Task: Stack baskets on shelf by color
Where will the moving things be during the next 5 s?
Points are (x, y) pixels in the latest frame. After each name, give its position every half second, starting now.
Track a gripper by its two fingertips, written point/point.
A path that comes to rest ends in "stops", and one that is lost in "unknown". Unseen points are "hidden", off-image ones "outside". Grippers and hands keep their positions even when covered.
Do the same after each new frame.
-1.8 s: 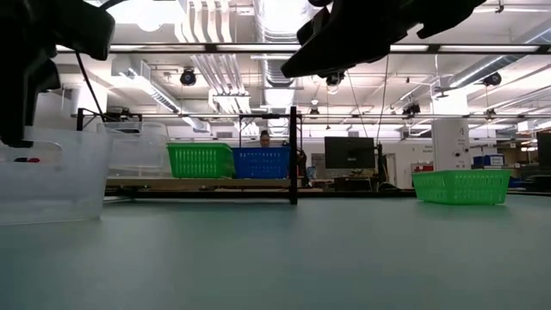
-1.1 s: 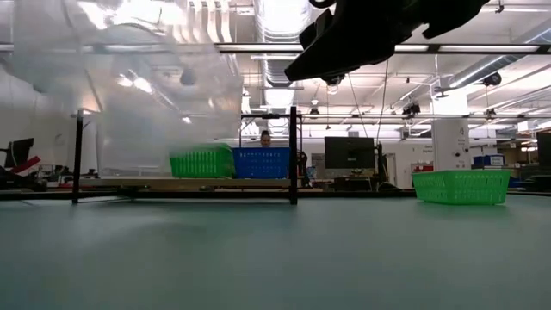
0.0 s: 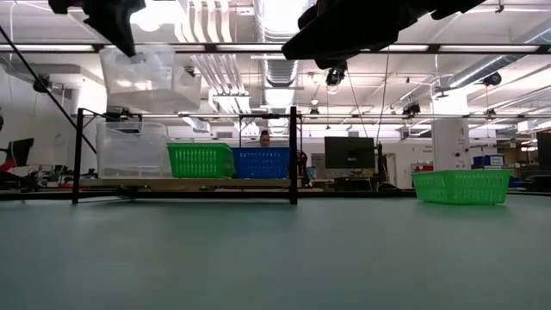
clear plastic bin: (149, 80) (148, 94) (148, 103) (150, 108) (150, 110) (150, 110) (149, 110) (144, 117) (141, 132) stops
robot's left gripper: (134, 54)/(134, 54) (129, 74)/(129, 74) (132, 83)/(132, 83) (132, 87)/(132, 87) (135, 87)/(135, 87) (134, 88)/(134, 88) (134, 88)/(134, 88) (135, 87)/(131, 88) (134, 83)/(129, 84) (142, 71)/(139, 70) (163, 61)/(161, 59)
robot's right gripper: (291, 50)/(291, 50) (290, 48)/(290, 48) (290, 49)/(290, 49) (291, 49)/(291, 49) (292, 51)/(292, 51) (292, 52)/(292, 52) (292, 52)/(292, 52) (293, 52)/(293, 53) (295, 51)/(295, 51) (294, 51)/(294, 51) (298, 58)/(298, 59)

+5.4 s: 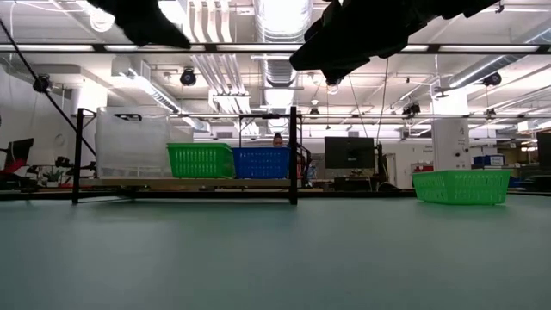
blue slotted basket: hidden hidden hidden hidden hidden hidden hidden hidden (478, 182) (429, 187) (352, 188)
robot's left gripper: (187, 46)/(186, 42) (198, 6)/outside outside outside outside outside outside outside outside outside outside
robot's right gripper: (299, 60)/(299, 60) (297, 69)/(297, 69) (435, 140)/(435, 140) outside outside outside outside outside/(541, 181) (379, 122)/(378, 122) (442, 116)/(423, 123) (322, 109)/(322, 109)

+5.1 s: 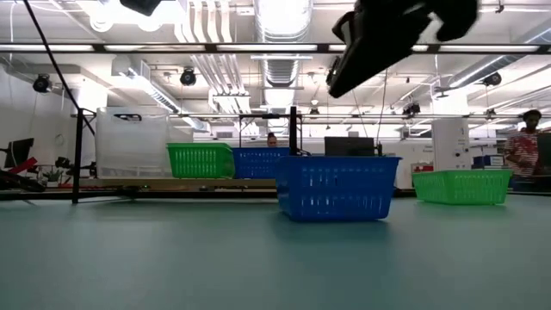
blue slotted basket: (337, 188) (337, 188) (337, 188) (287, 117) (250, 69) (250, 106) (260, 127) (261, 132) (261, 136) (262, 142) (262, 148)
robot's right gripper: (332, 98)/(332, 98) (355, 97)/(348, 101) (333, 170)/(324, 172) (282, 103)/(282, 103) (221, 23)/(221, 23) (229, 88)/(229, 88) (242, 113)/(242, 113) (244, 121)/(244, 121) (244, 124)/(246, 123) (244, 126)/(244, 126) (243, 128)/(243, 127)

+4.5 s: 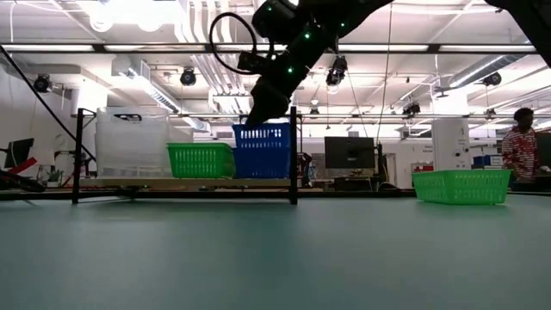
blue slotted basket: (262, 142) (262, 148) (262, 154) (262, 159) stops
robot's right gripper: (244, 126)/(244, 126) (243, 128)/(243, 127) (238, 123)/(239, 122) (242, 144)/(242, 144) (237, 126)/(237, 126) (243, 148)/(243, 148) (242, 149)/(242, 149) (255, 150)/(255, 150) (247, 106)/(247, 106) (280, 97)/(280, 97) (285, 67)/(285, 67)

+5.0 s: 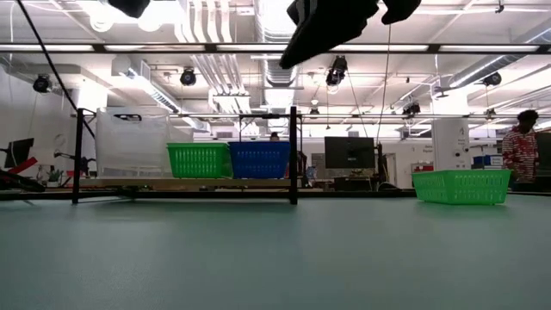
blue slotted basket: hidden hidden hidden hidden hidden hidden hidden hidden hidden (34, 154) (168, 62)
robot's left gripper: outside outside outside outside outside outside outside outside outside outside (184, 15)/(184, 15)
robot's right gripper: (285, 67)/(285, 67) (290, 39)/(290, 39) (290, 45)/(290, 45) (292, 48)/(292, 48) (292, 48)/(292, 48) (292, 48)/(292, 48) (301, 62)/(301, 62) (304, 69)/(304, 69) (305, 70)/(305, 70) (311, 70)/(311, 70) (339, 29)/(339, 29)

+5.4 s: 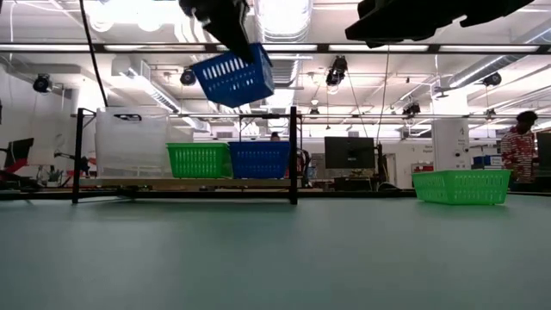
blue slotted basket: (235, 76) (244, 100) (248, 110) (252, 119) (256, 128) (258, 135) (259, 137) (259, 141) (257, 155) stops
robot's left gripper: (248, 59)/(248, 59) (260, 85)/(260, 85) (267, 102)/(267, 102) (267, 110)/(267, 110) (269, 108)/(269, 109) (259, 76)/(259, 77) (271, 72)/(273, 72) (273, 105)/(277, 106) (273, 90)/(277, 90) (265, 40)/(263, 37) outside
robot's right gripper: (348, 33)/(348, 33) (350, 39)/(350, 39) (350, 39)/(350, 39) (350, 38)/(350, 38) (350, 38)/(350, 38) (350, 39)/(350, 39) (351, 40)/(351, 40) (351, 41)/(351, 41) (352, 44)/(352, 44) (355, 52)/(355, 52) (390, 144)/(390, 144)

